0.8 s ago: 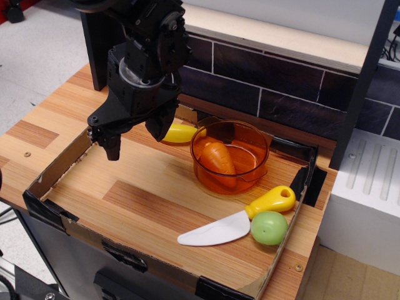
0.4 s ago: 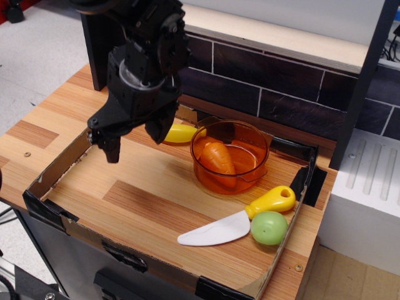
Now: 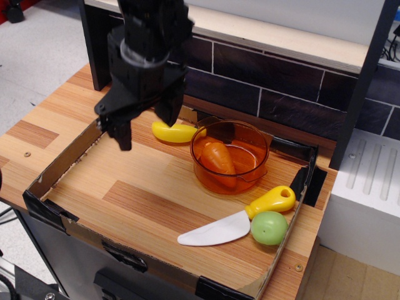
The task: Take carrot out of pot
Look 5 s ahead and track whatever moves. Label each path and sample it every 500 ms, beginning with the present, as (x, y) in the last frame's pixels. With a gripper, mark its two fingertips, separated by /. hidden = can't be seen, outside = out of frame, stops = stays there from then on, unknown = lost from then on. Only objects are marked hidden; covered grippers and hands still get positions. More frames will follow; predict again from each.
orange toy carrot: (218, 163) (218, 163) (218, 163) (218, 163) (220, 160) (224, 156) (224, 152) (219, 129) (175, 151) (143, 178) (137, 187)
black robot gripper: (126, 149)/(169, 125) (173, 148)/(210, 119) (202, 156)/(234, 126) (222, 166)/(250, 136) (221, 175)/(249, 145) (221, 179)/(246, 155) (229, 176)/(247, 159) (226, 154)/(245, 135) (179, 179)/(203, 157) (146, 204)/(172, 183) (137, 215)/(171, 187)

